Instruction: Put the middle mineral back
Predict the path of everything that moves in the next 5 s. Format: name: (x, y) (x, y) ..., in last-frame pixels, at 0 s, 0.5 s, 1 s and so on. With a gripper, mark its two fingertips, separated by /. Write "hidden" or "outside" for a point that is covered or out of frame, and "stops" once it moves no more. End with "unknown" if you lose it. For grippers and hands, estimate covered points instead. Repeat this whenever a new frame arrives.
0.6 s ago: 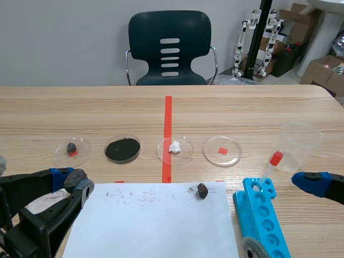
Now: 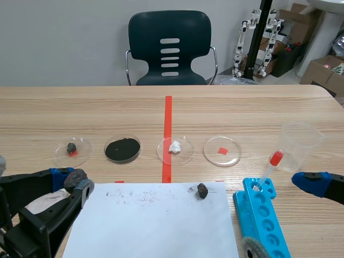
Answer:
dark gray mineral: (76, 181) (99, 176) (122, 172) (147, 172) (154, 180) (152, 189) (150, 190) stops
robot's left gripper: (75, 176)/(84, 182) (76, 183)/(84, 189) (113, 170)/(122, 176) (146, 169)/(154, 173) (159, 180)/(165, 182) (152, 187)/(158, 189) (145, 191)/(151, 193) (138, 189)/(159, 194) (133, 184)/(173, 193) stops

